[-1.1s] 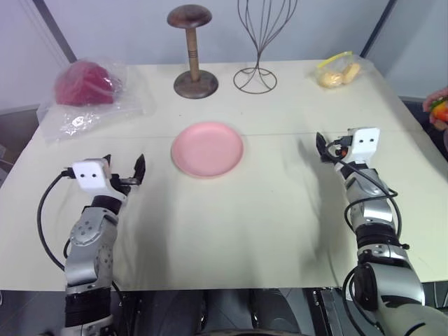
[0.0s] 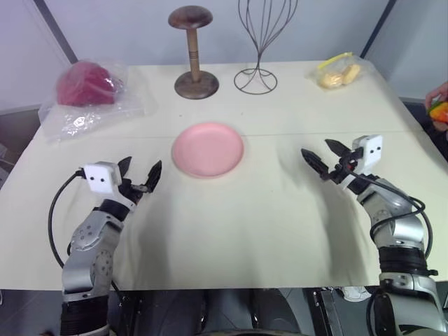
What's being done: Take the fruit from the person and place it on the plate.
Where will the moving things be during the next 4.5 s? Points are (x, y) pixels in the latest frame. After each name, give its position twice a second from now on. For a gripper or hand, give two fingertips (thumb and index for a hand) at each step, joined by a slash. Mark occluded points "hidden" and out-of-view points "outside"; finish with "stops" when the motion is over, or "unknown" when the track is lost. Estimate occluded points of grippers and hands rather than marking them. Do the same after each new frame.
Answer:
red-orange toy strawberry: (442, 112) (398, 87) (280, 65) (199, 85) (196, 87) (191, 91) (186, 92) (190, 104) (205, 133) (230, 146)
left gripper: (131, 157)/(161, 160) (133, 157)/(162, 162) (133, 156)/(162, 161) (139, 142)/(168, 149) (154, 105)/(186, 118) (172, 100)/(199, 110) (188, 103)/(199, 107) (190, 116)/(198, 120) (199, 141)/(208, 145) (191, 145)/(220, 153)
right gripper: (302, 148)/(325, 139) (299, 150)/(323, 141) (298, 151)/(320, 142) (290, 154)/(311, 142) (274, 160)/(290, 140) (270, 158)/(286, 138) (271, 158)/(288, 138) (271, 158)/(288, 138) (270, 162)/(287, 143) (269, 163)/(287, 145)
person's hand: (437, 125)/(427, 111) (401, 93)/(387, 77) (293, 58)/(265, 45) (213, 80)/(179, 58) (210, 83)/(176, 61) (206, 89)/(181, 76) (201, 90)/(176, 77) (249, 94)/(232, 80) (442, 118)/(435, 114) (436, 127)/(440, 120)

